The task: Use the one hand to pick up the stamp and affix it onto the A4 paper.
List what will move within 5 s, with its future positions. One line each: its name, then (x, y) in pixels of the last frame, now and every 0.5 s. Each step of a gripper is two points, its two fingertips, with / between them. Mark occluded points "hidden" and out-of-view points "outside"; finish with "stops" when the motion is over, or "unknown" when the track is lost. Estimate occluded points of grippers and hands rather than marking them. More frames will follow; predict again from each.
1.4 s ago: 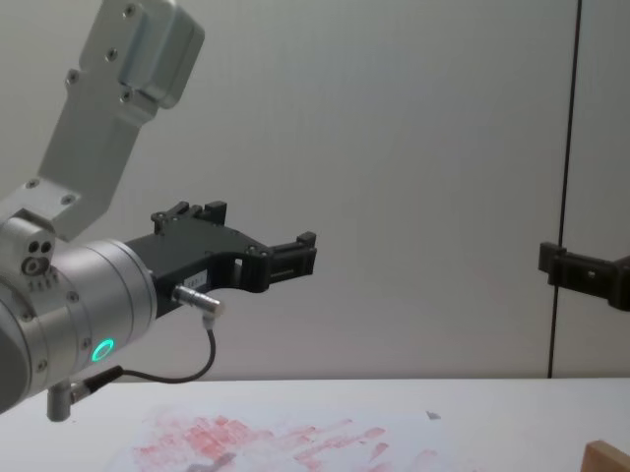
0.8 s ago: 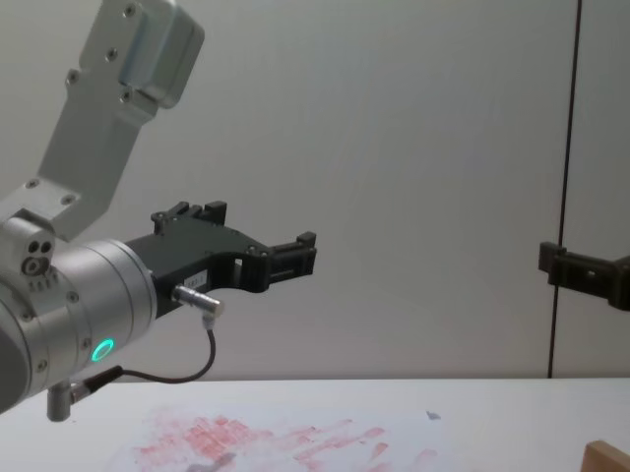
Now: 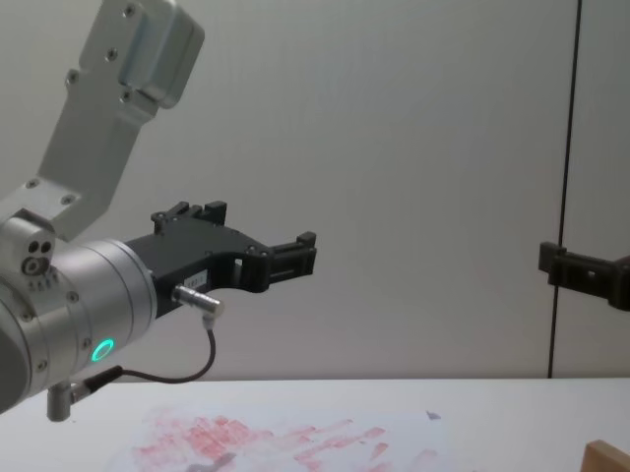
wooden block stamp: (608, 463) (608, 463) (608, 463) (608, 463) (608, 463) (608, 463) (608, 463) (606, 462) (574, 428) (467, 383) (399, 427)
right gripper: (545, 257)/(628, 246) (573, 269)/(628, 260) outside outside (614, 442)/(628, 432) (580, 466)/(628, 451) (581, 467)/(628, 453) (594, 464)/(621, 457) (562, 419)/(592, 412) (457, 374)/(486, 367) (386, 419)/(414, 410)

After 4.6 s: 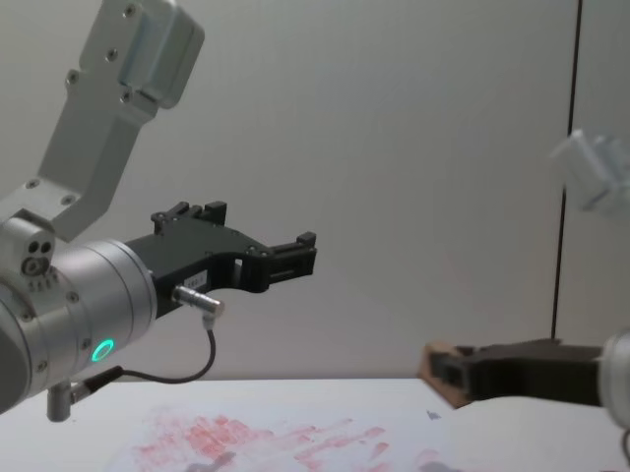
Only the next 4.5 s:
wooden block stamp: (446, 375) (388, 441) (362, 462) (367, 463) (402, 428) (507, 397) (594, 430) (605, 448) (610, 456) (614, 464)
right gripper: (436, 365)/(465, 358) (374, 433)/(402, 423) (351, 464)/(379, 453) (357, 463)/(384, 454) (391, 420)/(418, 414) (495, 384)/(521, 380) (582, 419)/(608, 414) (591, 441)/(621, 435) (590, 456)/(625, 451) (590, 470)/(628, 466)

